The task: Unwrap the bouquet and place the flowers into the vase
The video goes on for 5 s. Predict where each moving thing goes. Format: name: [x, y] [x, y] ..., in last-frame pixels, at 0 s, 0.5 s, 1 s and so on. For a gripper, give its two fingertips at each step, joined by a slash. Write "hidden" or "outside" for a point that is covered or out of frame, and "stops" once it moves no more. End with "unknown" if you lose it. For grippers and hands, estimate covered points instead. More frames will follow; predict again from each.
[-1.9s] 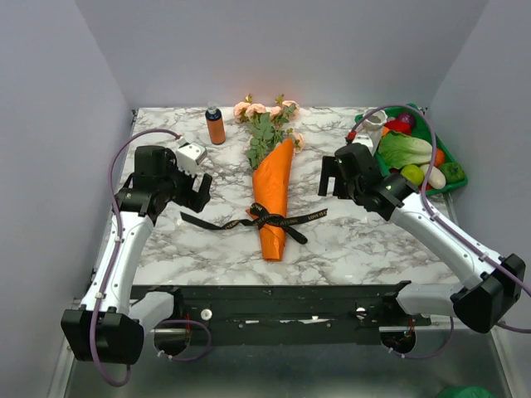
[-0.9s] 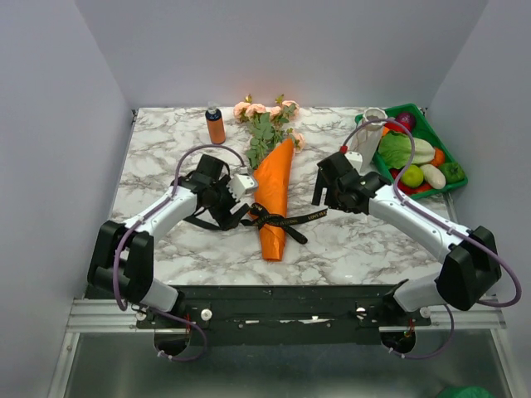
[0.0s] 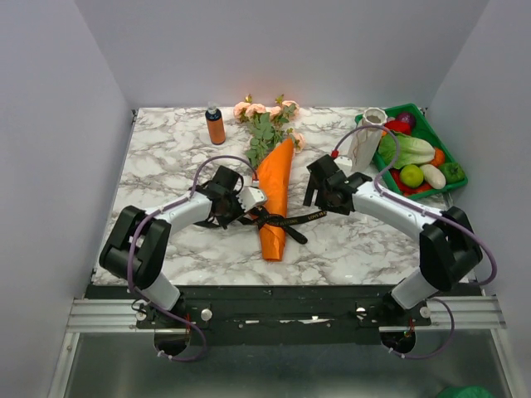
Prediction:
orange wrapping paper: [272, 199] [272, 199] [272, 199] [272, 199] [274, 200] [276, 201] [280, 205] [281, 206] [282, 206] [279, 204] [274, 202]
robot's left gripper: [233, 221]/[233, 221] [230, 216]/[230, 216] [229, 216]/[229, 216] [228, 215]/[228, 215] [194, 199]/[194, 199] [131, 189]/[157, 199] [202, 165]/[222, 184] [249, 181]/[261, 193] [256, 176]/[266, 184] [262, 179]/[262, 179] [263, 152]/[263, 152]
robot's right gripper: [311, 202]/[335, 209] [297, 210]/[317, 221] [292, 211]/[301, 218] [302, 218]/[302, 218] [345, 199]/[345, 199] [371, 191]/[385, 205] [376, 179]/[401, 197] [377, 179]/[404, 193] [374, 179]/[401, 190] stops

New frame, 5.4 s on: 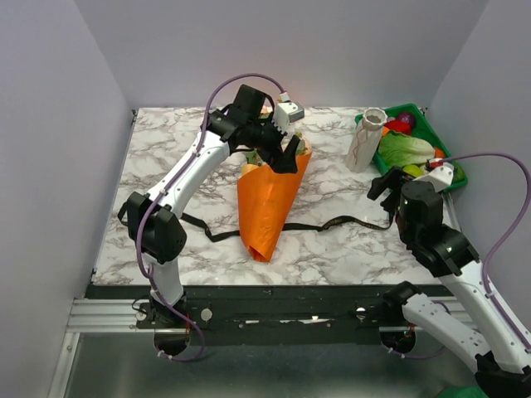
orange wrapping paper: [270, 201] [271, 201] [271, 201] [272, 201] [272, 203] [283, 208] [285, 210] stops
robot's left gripper: [281, 152]/[295, 169] [243, 165]/[258, 179] [249, 171]/[260, 182] [255, 174]/[255, 174] [283, 178]/[283, 178] [336, 179]/[344, 199] [286, 163]/[302, 175] [272, 167]/[289, 176] [272, 167]/[278, 171] [274, 171]/[274, 171] [275, 155]/[275, 155]
robot's right gripper: [377, 179]/[402, 191] [377, 181]/[403, 193] [377, 181]/[403, 193] [377, 181]/[403, 193] [385, 180]/[410, 194] [404, 187]/[430, 203] [410, 190]/[436, 207] [402, 190]/[428, 205] [396, 188]/[421, 203] [395, 186]/[420, 200] [399, 177]/[425, 192]

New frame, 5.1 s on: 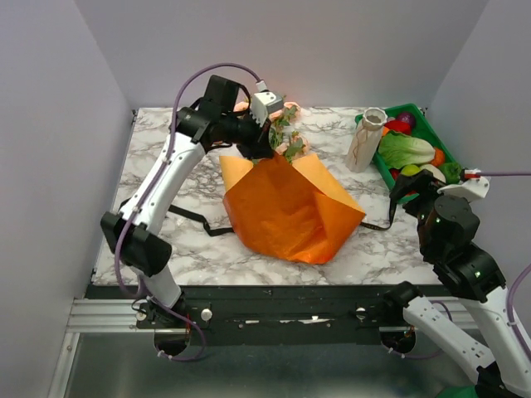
orange wrapping paper: [289, 210] [294, 226] [294, 228] [288, 227] [281, 245] [278, 265] stops
peach rose stem with two blooms and a bud: [285, 177] [285, 177] [285, 177] [285, 177] [285, 177] [285, 177] [285, 177] [285, 177] [298, 146] [311, 114] [373, 63]
robot's left gripper: [274, 155]/[274, 155] [269, 221]/[269, 230] [259, 247]/[259, 248] [242, 188]/[246, 225] [224, 154]/[245, 175] [215, 179]/[236, 196] [200, 184]/[223, 199] [198, 183]/[220, 198] stops
robot's right gripper: [401, 174]/[427, 188] [386, 166]/[414, 177] [322, 174]/[348, 177] [277, 229]/[295, 221] [281, 253]/[306, 240] [290, 188]/[311, 186] [276, 177]/[293, 175] [275, 178]/[288, 178] [279, 177]/[283, 177] [297, 144]/[297, 144] [361, 63]/[361, 63]

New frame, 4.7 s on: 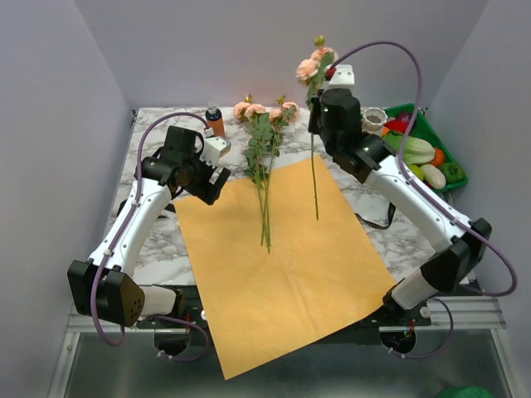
peach rose stem with two blooms and a bud: [316, 101] [411, 37] [438, 32] [418, 49] [403, 80] [405, 86] stops
long peach rose stem: [257, 148] [257, 148] [257, 148] [257, 148] [257, 148] [257, 148] [257, 148] [257, 148] [258, 148] [260, 145] [273, 120]
robot's left gripper: [195, 180]/[218, 196] [195, 179]/[218, 195] [194, 172]/[217, 187] stops
robot's right gripper: [317, 109]/[317, 109] [408, 39]/[408, 39] [442, 24]/[442, 24] [420, 43]/[420, 43] [378, 67]/[411, 76] [323, 87]/[353, 86] [276, 161]/[291, 159] [259, 162]/[270, 160] [260, 168]/[268, 167] [263, 169]/[263, 169] [272, 135]/[273, 135]

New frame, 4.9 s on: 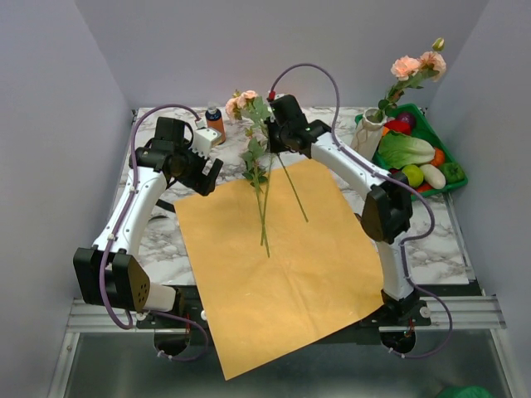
long peach rose stem: [265, 134] [307, 62] [374, 37] [420, 18] [405, 17] [417, 12] [403, 25] [393, 39] [383, 52] stops
robot's left gripper: [190, 174]/[213, 188] [189, 173]/[212, 188] [189, 172]/[212, 187] [189, 163]/[212, 177] [182, 160]/[205, 172] [173, 165]/[196, 175] [174, 168]/[197, 178] [177, 168]/[200, 178] stops
robot's right gripper: [269, 147]/[269, 147] [311, 84]/[312, 84] [390, 27]/[390, 27] [421, 6]/[422, 6] [415, 4]/[415, 4] [418, 2]/[419, 2] [393, 34]/[399, 35] [360, 62]/[388, 65] [311, 88]/[332, 87] [275, 165]/[288, 164] [272, 165]/[283, 165]

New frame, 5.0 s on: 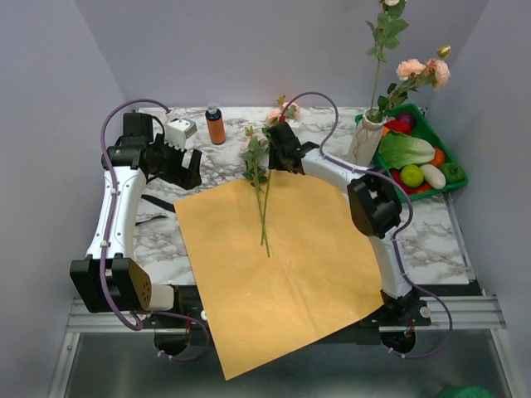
long peach rose stem: [276, 148] [276, 148] [277, 148] [283, 150] [295, 157] [299, 157] [298, 157] [296, 157] [297, 158] [303, 151] [332, 75]
leafy stem with small pink rose: [256, 177] [256, 177] [256, 177] [257, 177] [259, 177] [260, 177] [260, 177] [260, 176] [265, 175] stops
robot's right gripper: [272, 165]/[283, 165] [265, 155]/[274, 156] [274, 159]/[281, 160] [275, 162]/[284, 162] [289, 172]/[297, 171] [297, 159]/[308, 159] [292, 162]/[302, 163] [293, 161]/[296, 162] [292, 164]/[300, 165] [300, 169]/[300, 169] [309, 101]/[309, 101]

